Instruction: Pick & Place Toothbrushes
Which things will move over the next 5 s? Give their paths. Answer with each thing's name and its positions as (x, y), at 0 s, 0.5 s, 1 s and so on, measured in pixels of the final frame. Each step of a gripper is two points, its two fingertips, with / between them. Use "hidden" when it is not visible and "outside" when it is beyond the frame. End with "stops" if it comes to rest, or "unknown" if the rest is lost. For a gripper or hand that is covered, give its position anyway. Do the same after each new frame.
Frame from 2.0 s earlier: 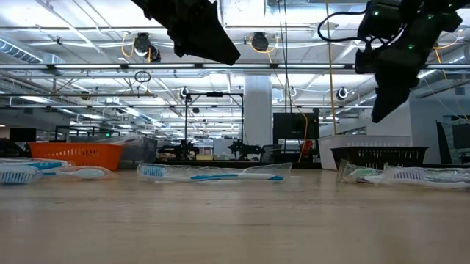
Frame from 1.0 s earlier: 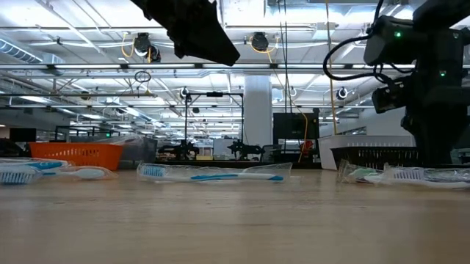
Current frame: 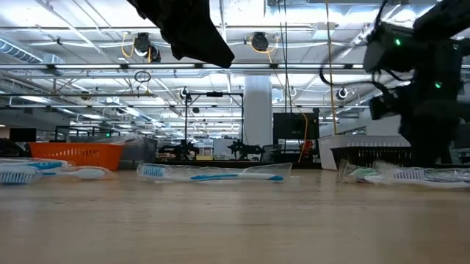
wrapped light green toothbrush: (424, 171) (364, 127) (309, 61) (286, 31) (283, 21) (284, 20) (287, 17) (287, 19) (264, 27) (211, 51) (161, 93)
robot's left gripper: (231, 65)/(234, 60) (233, 62)/(237, 57) (250, 37)/(254, 29) (258, 23)/(264, 14) (268, 18)/(274, 8) (282, 27)/(289, 17) (294, 26)/(300, 16) (297, 26)/(298, 24) (276, 33)/(277, 31) (207, 70)/(208, 70) (163, 102)/(164, 103)
robot's right gripper: (417, 169)/(417, 169) (342, 110)/(342, 110) (299, 38)/(299, 38) (285, 4)/(285, 4) outside outside outside outside (285, 7)/(283, 14) (286, 13)/(283, 26) (286, 16)/(284, 28)

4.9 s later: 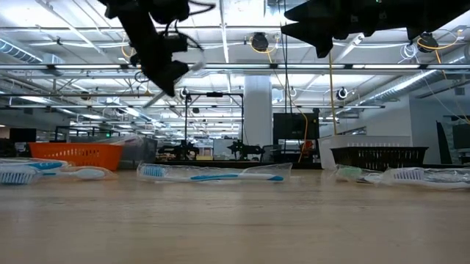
wrapped light green toothbrush: (174, 83) (126, 121) (107, 131) (104, 142) (109, 144) stops
wrapped blue and white toothbrush: (214, 174) (214, 174) (214, 174) (214, 174) (214, 174) (214, 174) (214, 174) (214, 174) (214, 174) (217, 169) (235, 144)
robot's left gripper: (172, 94)/(173, 94) (136, 120)/(137, 121) (116, 129)/(117, 130) (111, 136)/(114, 139) (108, 137)/(112, 141) (108, 134)/(114, 142) (127, 123)/(134, 124) (150, 122)/(149, 115) (163, 138)/(157, 132) (158, 173)/(154, 174) (163, 179)/(163, 180)

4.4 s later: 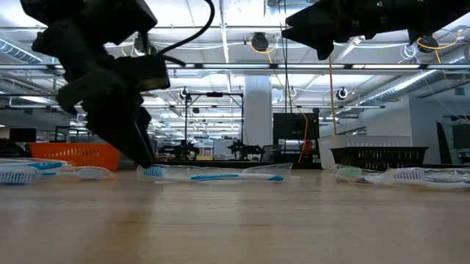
wrapped blue and white toothbrush: (214, 174) (232, 149) (249, 124) (267, 99) (272, 87) (277, 76) (281, 64) (311, 76) (340, 88) (354, 100) (363, 112)
robot's left gripper: (158, 166)/(153, 166) (162, 179)/(161, 182) (172, 171)/(172, 171) (220, 113)/(220, 113) (238, 68)/(238, 68) (234, 69)/(234, 69) (231, 69)/(232, 70) (223, 71)/(226, 74) (219, 74)/(222, 78) stops
robot's right gripper: (287, 21)/(285, 32) (288, 21)/(286, 32) (289, 24)/(286, 35) (291, 36)/(288, 45) (296, 52)/(293, 60) (296, 58)/(295, 61) (296, 62)/(296, 63) (315, 67)/(315, 68) (349, 85)/(349, 85) (374, 94)/(375, 94) (377, 103)/(378, 103)

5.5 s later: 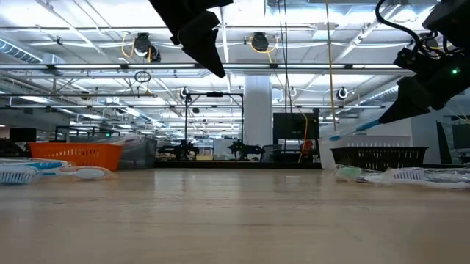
wrapped blue and white toothbrush: (373, 124) (395, 146) stops
wrapped green and white toothbrush: (405, 175) (405, 175) (405, 175) (405, 175) (407, 176) (402, 169) (382, 142) (351, 87) (319, 32) (304, 9) (302, 10)
robot's left gripper: (221, 73)/(225, 76) (221, 73)/(225, 76) (221, 73)/(225, 76) (221, 73)/(225, 76) (221, 73)/(225, 76) (221, 73)/(225, 76) (221, 73)/(225, 75) (245, 50)/(252, 49) outside outside outside
robot's right gripper: (382, 116)/(383, 116) (382, 117)/(387, 116) (372, 108)/(373, 111) (408, 134)/(404, 139) (422, 168)/(418, 169) (424, 179)/(421, 179) (389, 140)/(389, 140) (327, 54)/(327, 55) (311, 11)/(311, 12) (302, 10)/(302, 11) (300, 11)/(300, 11)

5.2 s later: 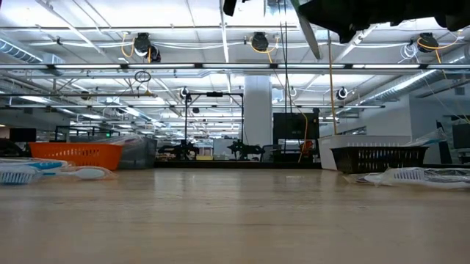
wrapped green and white toothbrush: (301, 11) (236, 43) (166, 62) (133, 89) (116, 113) (107, 128) (107, 139) (107, 144) stops
robot's left gripper: outside (230, 31)/(230, 31) (167, 58)/(167, 58) (142, 84)/(142, 84) (124, 109)/(124, 109) (113, 125)/(114, 126) (112, 123)/(119, 127) (119, 120)/(125, 123) (123, 119)/(126, 117) (76, 111)/(77, 108) (22, 147)/(25, 150)
robot's right gripper: (301, 10)/(300, 14) (303, 28)/(302, 35) (304, 33)/(303, 39) stops

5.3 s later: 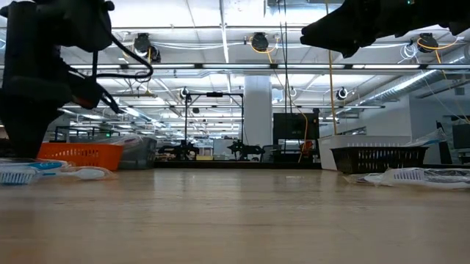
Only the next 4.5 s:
wrapped orange and white toothbrush: (16, 167) (19, 165) (36, 154) (117, 104) (224, 41) (260, 33) (272, 40) (286, 48) (311, 59) (336, 82)
robot's left gripper: (23, 164)/(26, 166) (11, 178)/(14, 180) (58, 156)/(58, 156) (160, 92)/(160, 92) (237, 11)/(237, 11) (265, 1)/(265, 1) (276, 11)/(276, 11) (274, 20)/(276, 16) (271, 32)/(277, 23) (273, 33)/(278, 22)
robot's right gripper: (304, 33)/(303, 40) (304, 33)/(303, 40) (304, 33)/(303, 40) (304, 33)/(303, 40) (295, 16)/(294, 26) (277, 25)/(279, 34) (273, 33)/(274, 38) (274, 37)/(275, 39) (308, 53)/(309, 53) (334, 75)/(335, 75)

